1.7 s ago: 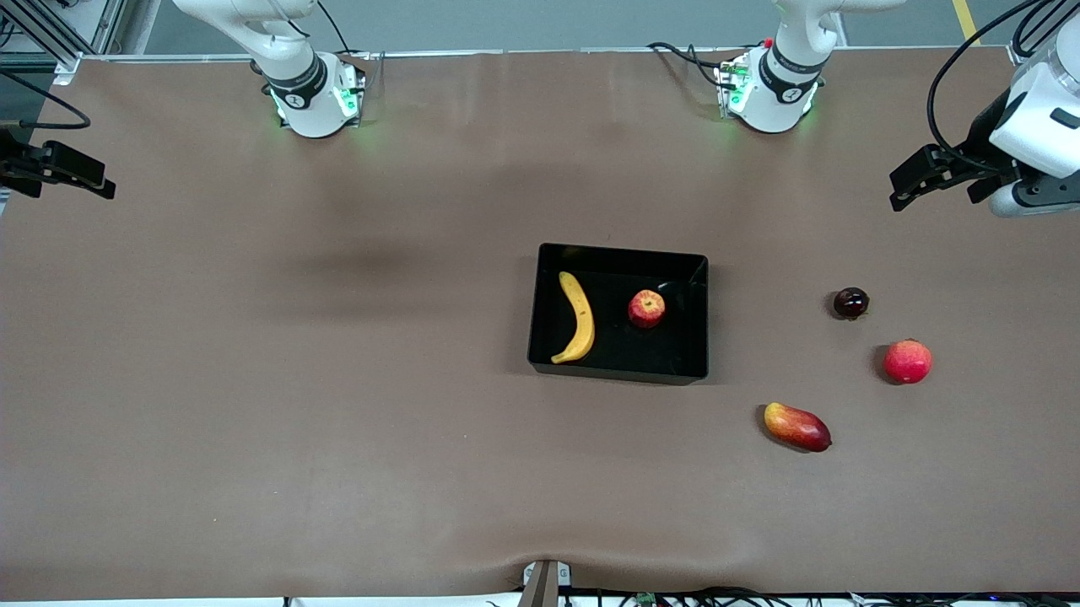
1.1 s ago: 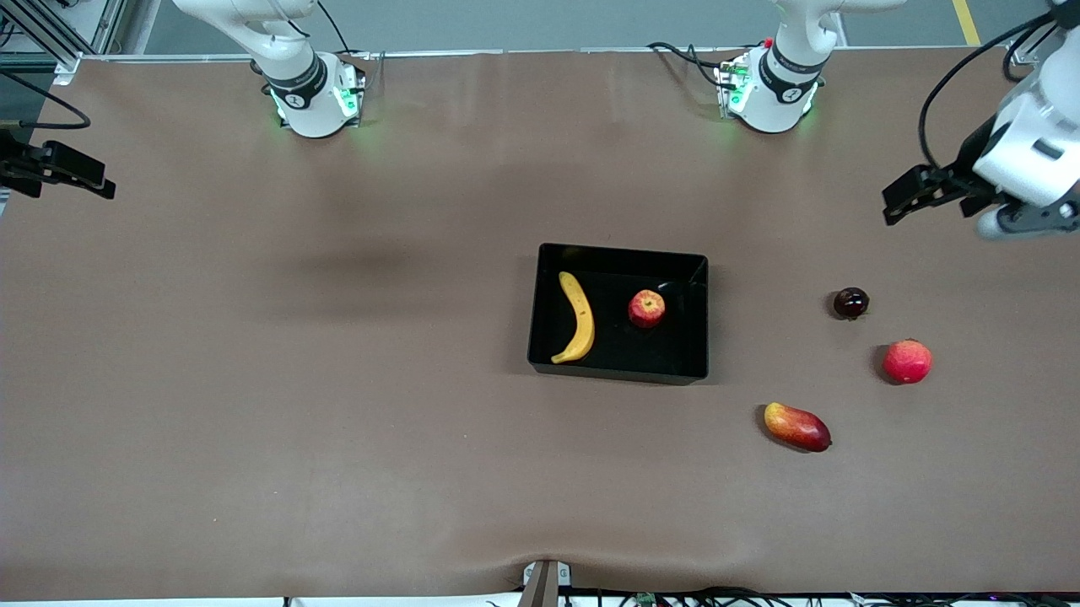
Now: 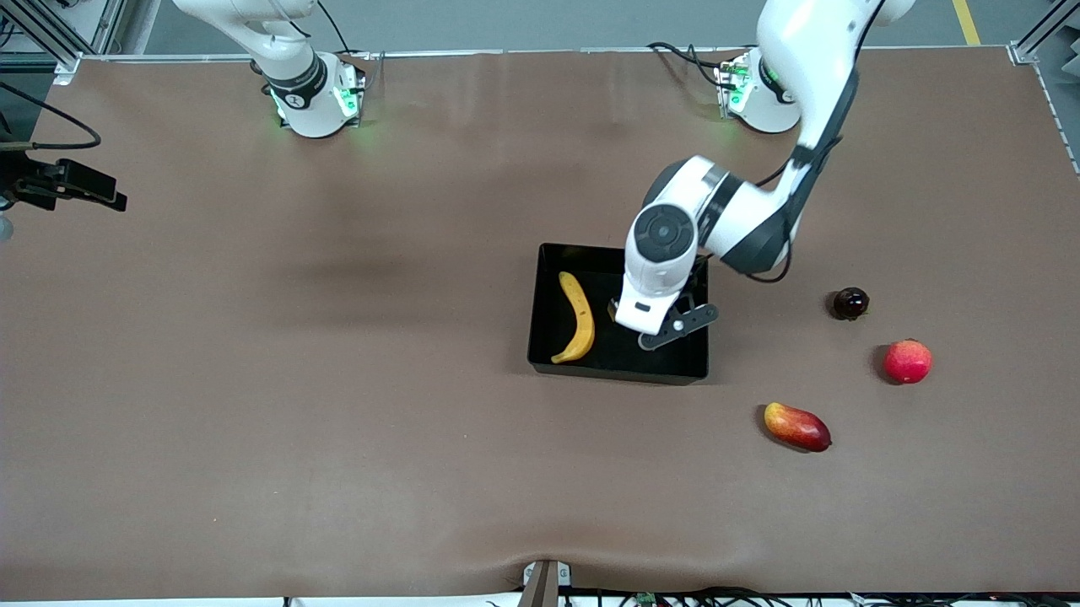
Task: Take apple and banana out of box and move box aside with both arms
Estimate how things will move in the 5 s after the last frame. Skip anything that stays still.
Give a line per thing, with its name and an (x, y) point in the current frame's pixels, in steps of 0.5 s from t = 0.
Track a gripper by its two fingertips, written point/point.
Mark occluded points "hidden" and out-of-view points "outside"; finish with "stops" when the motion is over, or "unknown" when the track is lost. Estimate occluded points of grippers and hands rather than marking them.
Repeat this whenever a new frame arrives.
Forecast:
robot's left gripper: (628, 314)/(672, 294) (626, 324)/(665, 305) (635, 319)/(666, 303) (706, 339)/(746, 323) (847, 353)/(891, 345) (852, 376)/(891, 371) (845, 384)/(882, 381) (874, 392)/(929, 387) (767, 346)/(823, 339) (626, 308)/(677, 307) (567, 303)/(614, 309)
robot's right gripper: (58, 204)/(123, 205) (63, 207)/(127, 207) (69, 213)/(132, 213) (69, 213)/(132, 213) (82, 223)/(143, 224) (84, 221)/(144, 222) (91, 220)/(151, 221) (97, 224)/(156, 224) stops

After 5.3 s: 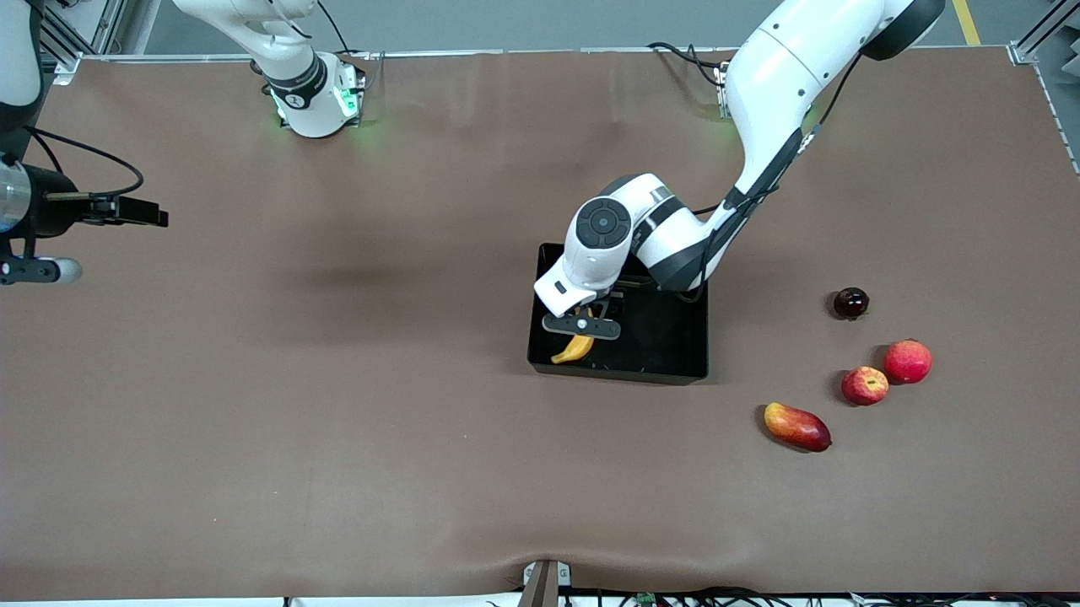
yellow banana: (577, 319) (577, 319) (577, 319) (577, 319) (577, 319) (577, 319) (577, 319) (574, 317) (589, 322) (651, 336) (787, 347)
robot's left gripper: (556, 307)/(601, 313) (567, 342)/(613, 346) (574, 349)/(621, 352) (572, 349)/(618, 352) (564, 334)/(609, 339) (561, 328)/(605, 333) (557, 320)/(601, 326) (566, 319)/(589, 322) (578, 327)/(595, 329) (644, 338)/(663, 338) (793, 353)/(813, 353)
robot's right gripper: (108, 218)/(166, 219) (156, 216)/(215, 215) (199, 223)/(254, 226) (222, 224)/(276, 230) (227, 224)/(280, 229) (236, 220)/(288, 225) (250, 225)/(300, 229) (254, 225)/(303, 230) (261, 225)/(310, 229) (309, 230)/(356, 233) (408, 252)/(453, 254)

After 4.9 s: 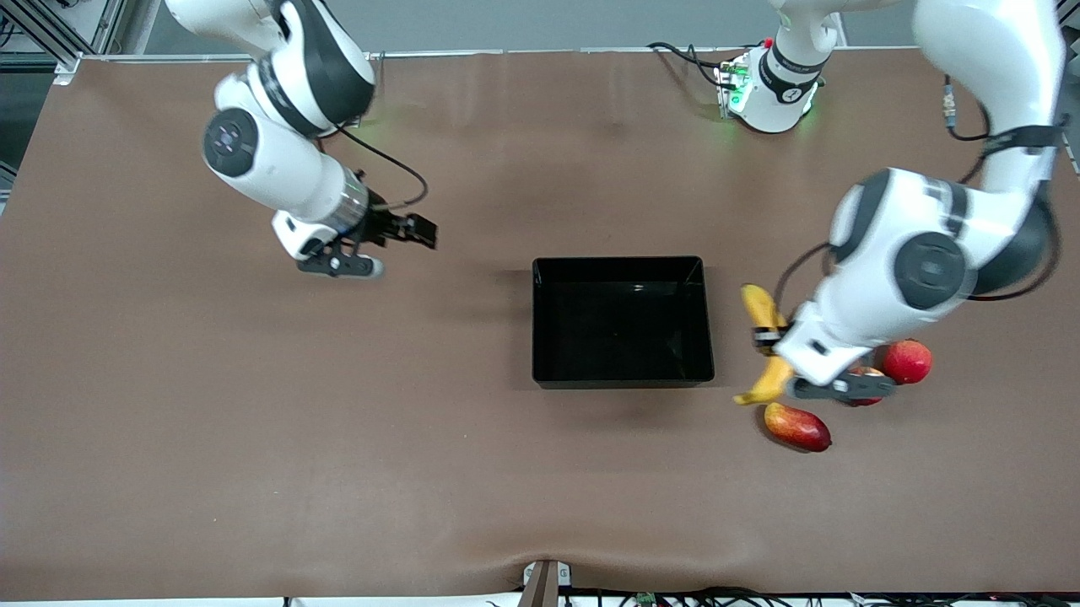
yellow banana: (766, 346) (862, 351) (867, 360) (857, 364) (837, 363) (820, 363) (813, 344) (795, 327) (786, 325) stops
black box: (621, 322) (621, 322) (621, 322) (591, 318) (540, 311) (473, 302) (342, 291) (256, 292) (247, 294) stops
robot's left gripper: (768, 351)/(788, 351) (863, 357)/(883, 356) (876, 364)/(896, 364) (879, 374)/(899, 376) (871, 376)/(891, 377) (822, 367)/(840, 362) (821, 346)/(838, 338) (803, 327)/(820, 320) (784, 324)/(800, 318) (781, 326)/(797, 320) (779, 333)/(806, 322)
robot's right gripper: (387, 242)/(433, 244) (465, 281)/(509, 280) (516, 308)/(550, 306) (539, 314)/(543, 314) (488, 304)/(491, 304) (382, 286)/(385, 286) (257, 285)/(260, 284) (170, 293)/(172, 292) (169, 291)/(172, 291) (160, 288)/(177, 286) (89, 308)/(132, 287)

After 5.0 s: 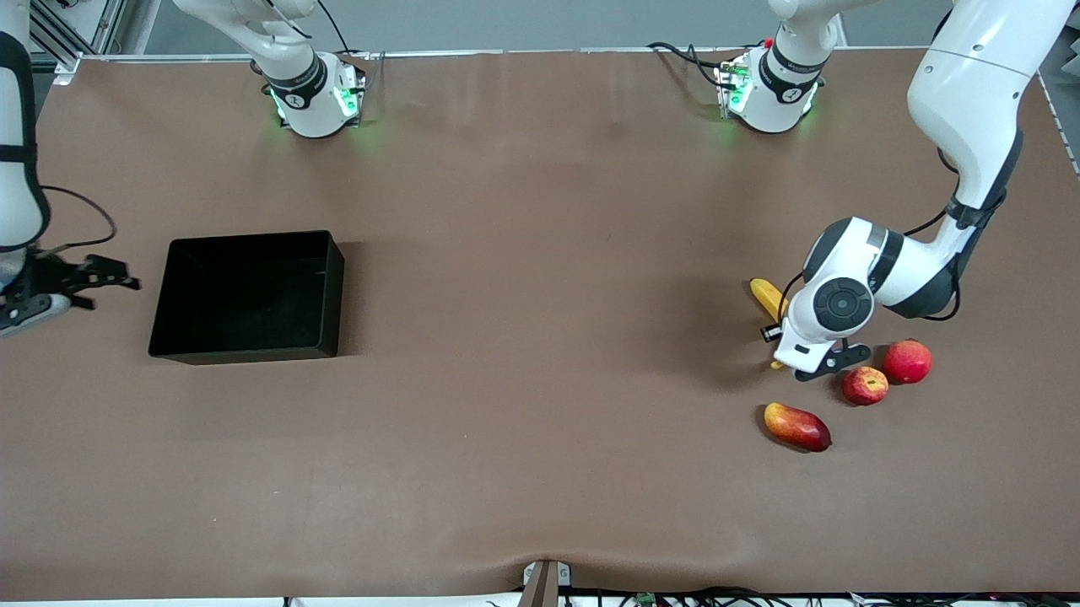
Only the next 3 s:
robot's left gripper: (779, 331)/(804, 321) (821, 350)/(874, 332) (896, 336)/(964, 317) (959, 262)/(1040, 250) (954, 213)/(1038, 205) (942, 181)/(1020, 175) (924, 166)/(1001, 162)
robot's right gripper: (97, 304)/(138, 286) (35, 358)/(87, 323) (54, 322)/(103, 290) (106, 259)/(158, 247) (113, 220)/(170, 214) (107, 206)/(164, 200) (95, 207)/(151, 203)

